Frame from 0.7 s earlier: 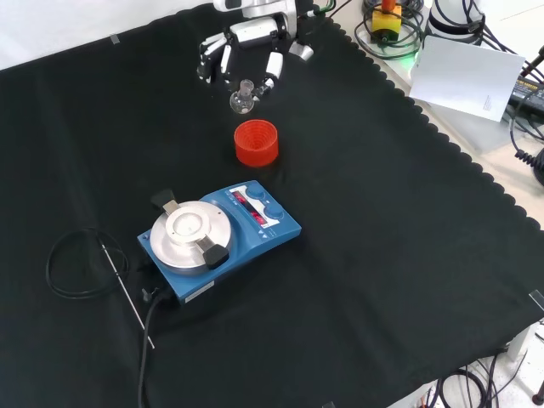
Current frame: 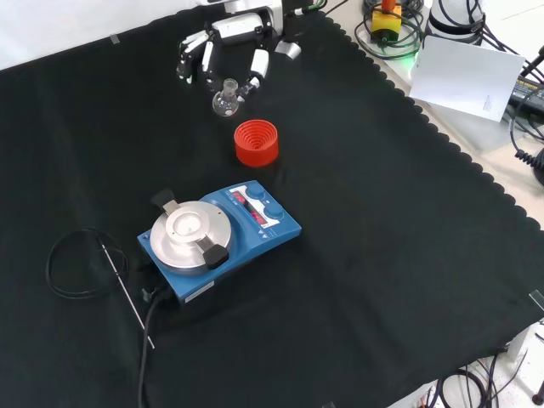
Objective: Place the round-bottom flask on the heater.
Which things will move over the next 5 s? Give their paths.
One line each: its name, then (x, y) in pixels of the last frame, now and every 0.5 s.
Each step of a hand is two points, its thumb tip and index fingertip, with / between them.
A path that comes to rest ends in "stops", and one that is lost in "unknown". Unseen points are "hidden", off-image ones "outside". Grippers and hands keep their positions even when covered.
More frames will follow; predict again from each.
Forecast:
clear glass round-bottom flask: (226, 99) (216, 124) (207, 149) (198, 171) (197, 183) (194, 195) (193, 205) (192, 213) (192, 216) (190, 218) (188, 218)
white and black robot hand: (239, 93)/(217, 87) (229, 117)/(206, 112) (219, 141)/(196, 138) (211, 162)/(187, 161) (209, 174)/(184, 173) (206, 185)/(181, 185) (206, 195)/(180, 195) (206, 203)/(180, 204) (207, 206)/(181, 208) (205, 208)/(180, 210) (203, 208)/(177, 209)

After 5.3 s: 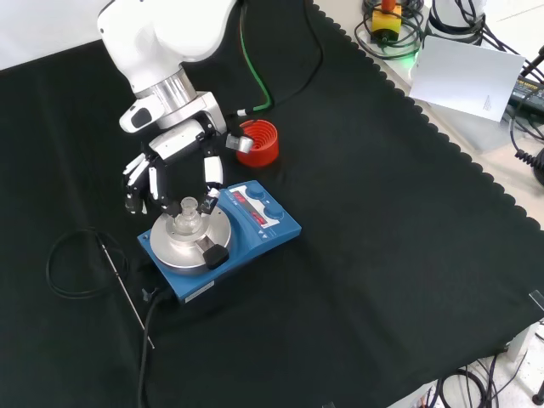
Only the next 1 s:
white and black robot hand: (203, 208)/(177, 210) (195, 207)/(162, 214) (200, 201)/(153, 209)

